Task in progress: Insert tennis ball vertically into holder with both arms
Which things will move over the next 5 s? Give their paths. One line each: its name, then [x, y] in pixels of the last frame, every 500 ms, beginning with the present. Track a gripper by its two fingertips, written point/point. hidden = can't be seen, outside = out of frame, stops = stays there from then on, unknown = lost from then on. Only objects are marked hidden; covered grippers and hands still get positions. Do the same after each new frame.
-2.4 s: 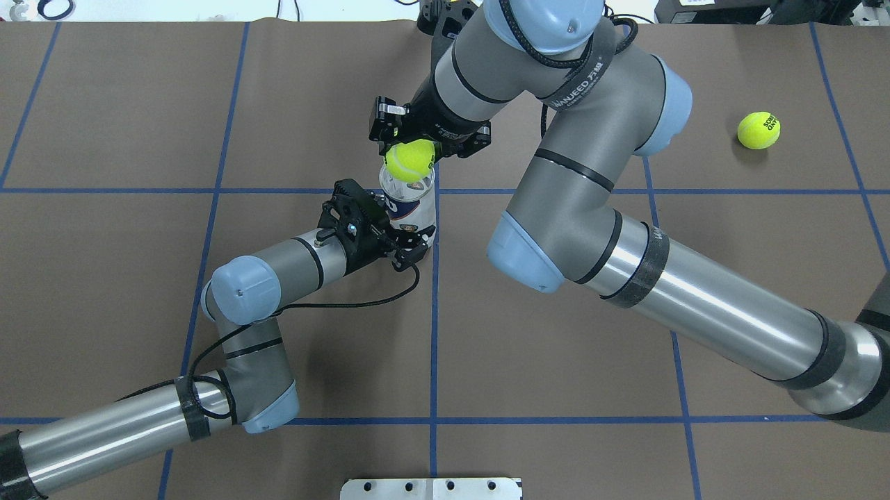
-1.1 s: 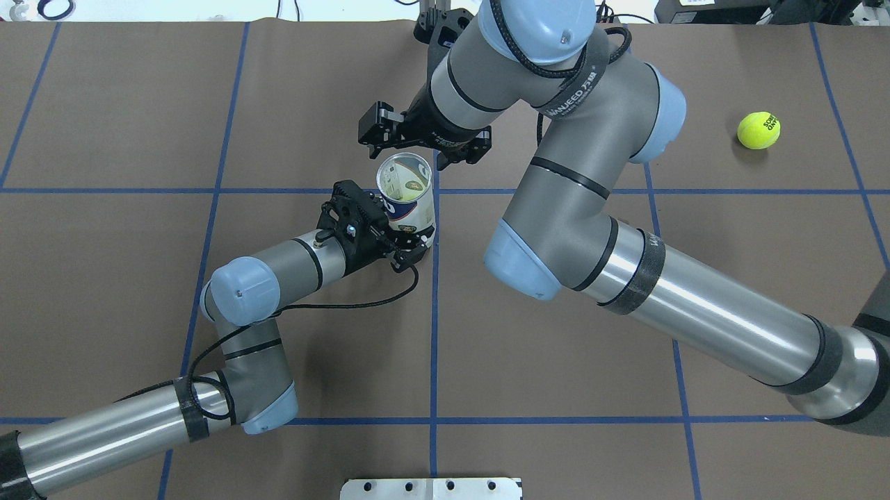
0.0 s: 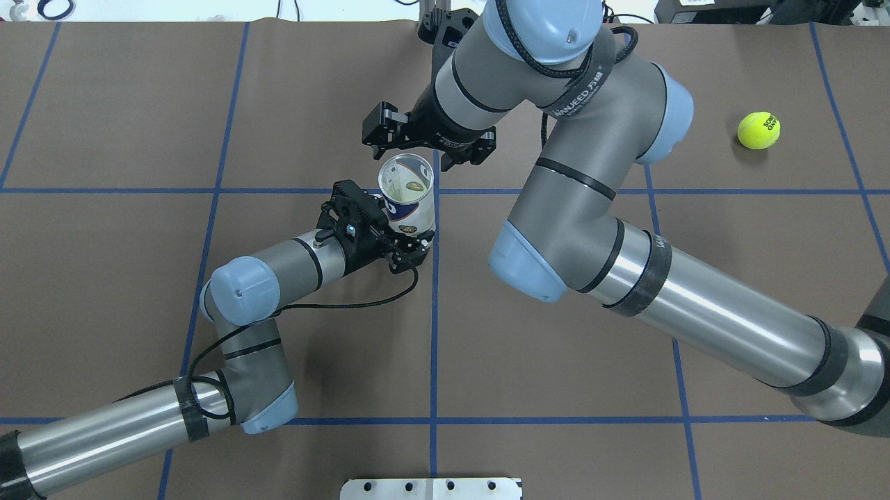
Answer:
yellow tennis ball: [758, 131] [758, 131] [758, 131] [758, 131] [758, 131] [758, 131] [758, 131] [758, 131] [760, 117] [762, 59] [631, 14]
robot's right gripper: [380, 153]/[441, 164] [455, 112]/[513, 124] [590, 56]/[645, 60] [693, 47]/[743, 42] [731, 86]/[778, 78] [734, 114]/[779, 105] [735, 124]/[781, 113] [734, 137]/[779, 125] [742, 137]/[775, 127] [746, 71]/[778, 66] [610, 12]/[645, 21]

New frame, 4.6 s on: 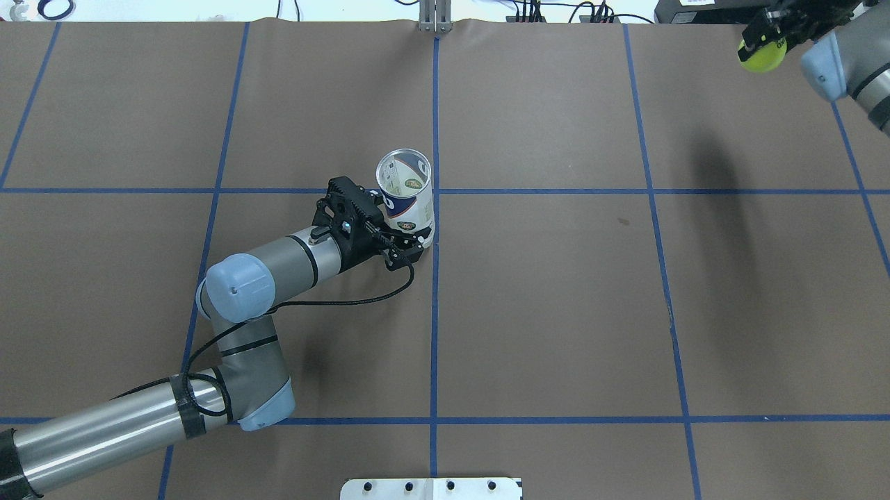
yellow tennis ball: [762, 51] [610, 19] [460, 62] [418, 111] [405, 142] [403, 160] [406, 170] [406, 202] [407, 205] stops
robot's left gripper: [393, 196]/[427, 230] [394, 199]/[429, 233] [394, 200]/[429, 234] [394, 199]/[429, 234] [393, 199]/[428, 234] [393, 199]/[427, 234] [392, 199]/[427, 233] [392, 199]/[426, 234] [390, 200]/[425, 234] [385, 199]/[420, 234] [343, 217]/[376, 253]
robot's right gripper: [739, 58]/[772, 54] [578, 14]/[614, 24] [436, 62]/[477, 75] [377, 131]/[422, 140] [369, 153]/[415, 161] [377, 158]/[424, 167] [380, 163]/[427, 171] [373, 159]/[436, 170] [372, 158]/[437, 169] [375, 159]/[440, 171] [393, 164]/[460, 176]

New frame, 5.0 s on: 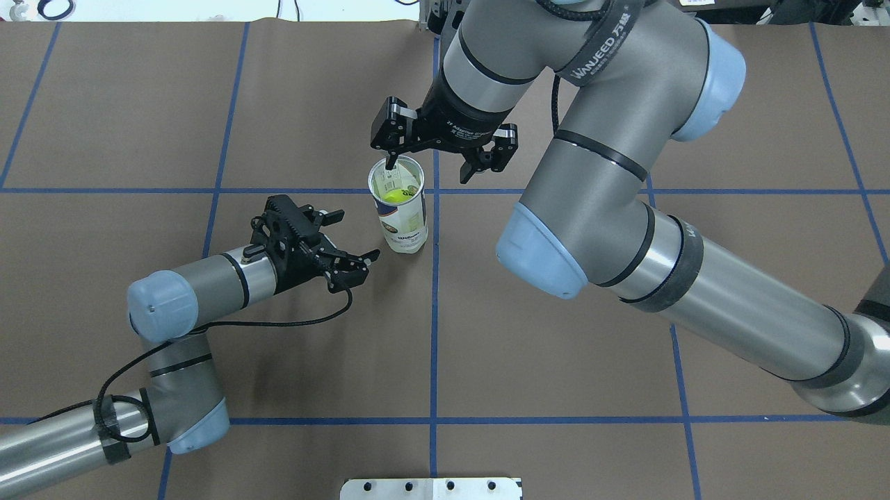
robot's left gripper: [345, 216]/[377, 252] [314, 203]/[345, 242] [204, 123]/[240, 152] [76, 101]/[121, 116] outside/[1, 120] outside outside outside outside outside outside
robot's right gripper: [392, 164]/[460, 176] [439, 116]/[506, 135] [562, 56]/[626, 75] [713, 43]/[775, 48] [799, 55]/[857, 52] [861, 82]/outside outside outside outside outside outside

